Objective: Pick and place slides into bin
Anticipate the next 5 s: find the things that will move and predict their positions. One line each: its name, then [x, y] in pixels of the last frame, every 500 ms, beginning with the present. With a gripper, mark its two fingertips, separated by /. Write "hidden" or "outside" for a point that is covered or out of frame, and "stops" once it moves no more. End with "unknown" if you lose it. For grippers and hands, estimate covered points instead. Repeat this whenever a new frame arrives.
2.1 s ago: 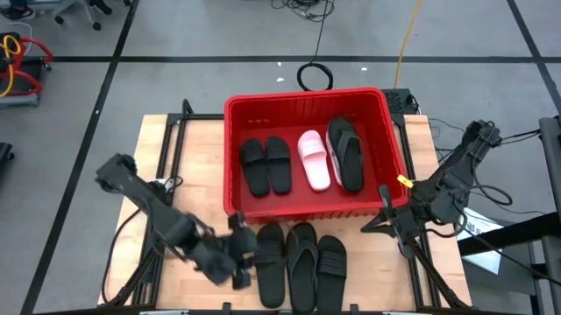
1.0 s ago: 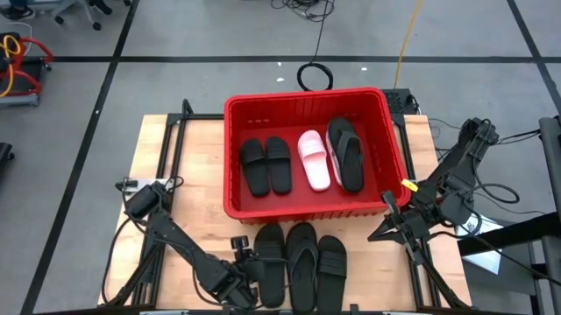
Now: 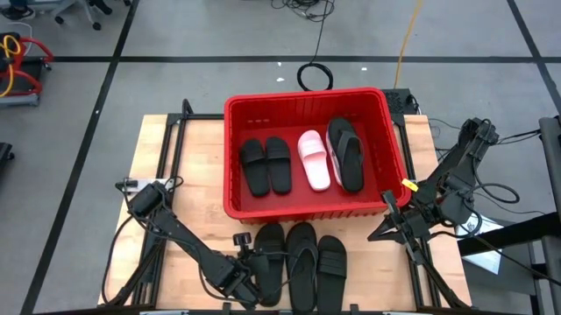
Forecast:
black slide sandal: [269, 264] [262, 268] [255, 271] [258, 240] [268, 187] [269, 165] [260, 164] [255, 166] [256, 168] stops
robot's left gripper: [259, 255]/[259, 256] [253, 262]/[253, 262] [248, 263]/[248, 263] [259, 211]/[259, 211] [257, 148]/[257, 148] [260, 148]/[260, 148] [254, 148]/[254, 148] [249, 150]/[249, 150] [248, 154]/[248, 154] [247, 157]/[248, 161] [243, 161]/[245, 169]
robot's right gripper: [370, 240]/[370, 240] [370, 240]/[370, 240] [368, 237]/[368, 237] [366, 230]/[366, 230] stops

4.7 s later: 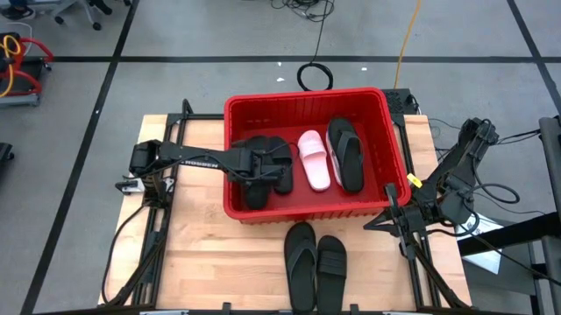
robot's left gripper: [246, 161]/[248, 168] [243, 160]/[245, 167] [248, 164]/[252, 172] [253, 195]/[256, 204] [256, 213]/[258, 223] [251, 223]/[253, 233] stops
robot's right gripper: [365, 228]/[365, 228] [365, 228]/[365, 228] [371, 243]/[371, 243] [372, 274]/[372, 274] [364, 282]/[364, 282] [353, 285]/[353, 285] [354, 289]/[351, 285] [349, 267]/[346, 257] [347, 263]/[343, 254] [346, 268]/[342, 260] [348, 272]/[343, 263]

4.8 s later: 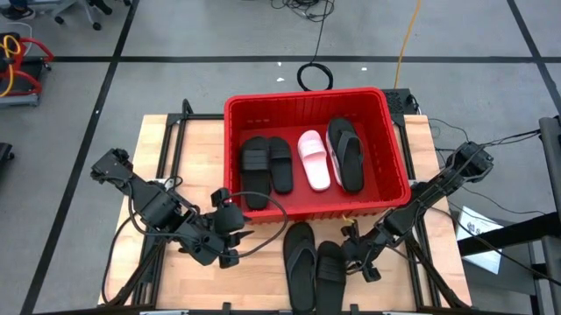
black slide sandal: [330, 279] [330, 281] [329, 283] [328, 281] [326, 272] [324, 263] [323, 254] [322, 245] stops
robot's left gripper: [252, 221]/[254, 231] [252, 221]/[254, 231] [252, 221]/[254, 231] [252, 220]/[254, 231] [253, 219]/[255, 230] [259, 216]/[260, 226] [269, 219]/[269, 230] [269, 219]/[269, 231] [272, 240]/[273, 251] [274, 270]/[274, 279] [296, 263]/[298, 271]
robot's right gripper: [348, 272]/[343, 263] [345, 273]/[342, 266] [343, 270]/[342, 270] [343, 268]/[343, 268] [346, 262]/[346, 262] [343, 255]/[343, 255] [336, 238]/[336, 238] [335, 238]/[335, 238] [344, 247]/[344, 247] [352, 255]/[352, 255] [358, 255]/[358, 255]

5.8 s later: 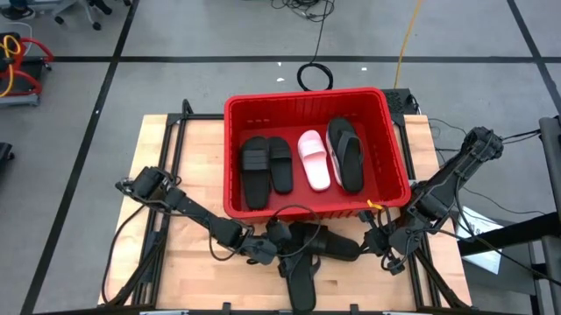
robot's right gripper: [358, 255]/[358, 255] [358, 255]/[358, 255] [357, 253]/[357, 253] [354, 249]/[354, 249] [353, 248]/[353, 248] [349, 252]/[349, 252] [358, 258]/[358, 258] [373, 262]/[373, 262] [362, 257]/[362, 257] [355, 252]/[355, 252] [365, 257]/[365, 257]

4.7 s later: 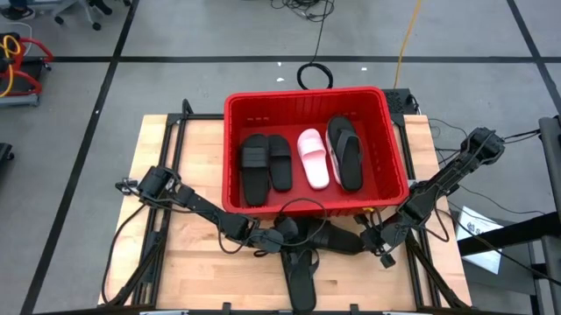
black slide sandal: [325, 235] [323, 234] [325, 234] [326, 234] [328, 241] [328, 249] [323, 253] [329, 249] [314, 210] [287, 165] [275, 159]
robot's left gripper: [308, 238]/[310, 245] [308, 238]/[310, 245] [309, 235]/[311, 242] [310, 238]/[310, 238] [311, 245]/[311, 245] [315, 254]/[315, 254] [308, 259]/[308, 259] [314, 257]/[314, 257] [300, 217]/[300, 217] [279, 160]/[279, 160] [271, 132]/[271, 132]
robot's right gripper: [355, 252]/[355, 252] [361, 249]/[361, 249] [358, 245]/[358, 245] [356, 244]/[356, 244] [356, 249]/[356, 249] [360, 257]/[360, 257] [371, 260]/[371, 260] [384, 263]/[384, 263] [381, 241]/[381, 241] [376, 178]/[376, 178] [367, 150]/[367, 150]

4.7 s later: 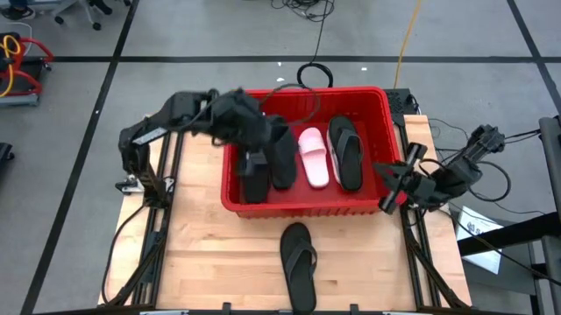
black slide sandal: [278, 151] [273, 164] [279, 171] [279, 171] [279, 171] [279, 171] [279, 171] [279, 171] [279, 171] [279, 170] [280, 167]
robot's left gripper: [272, 146]/[272, 146] [275, 126]/[275, 127] [279, 121]/[279, 121] [284, 126]/[284, 126] [286, 134]/[285, 139] [278, 157]/[276, 162] [281, 160]/[279, 165] [282, 162]/[281, 167] [281, 154]/[280, 158] [285, 154]/[284, 159] [283, 154]/[283, 155]
robot's right gripper: [373, 165]/[373, 165] [362, 143]/[362, 143] [358, 129]/[358, 129] [352, 124]/[352, 124] stops

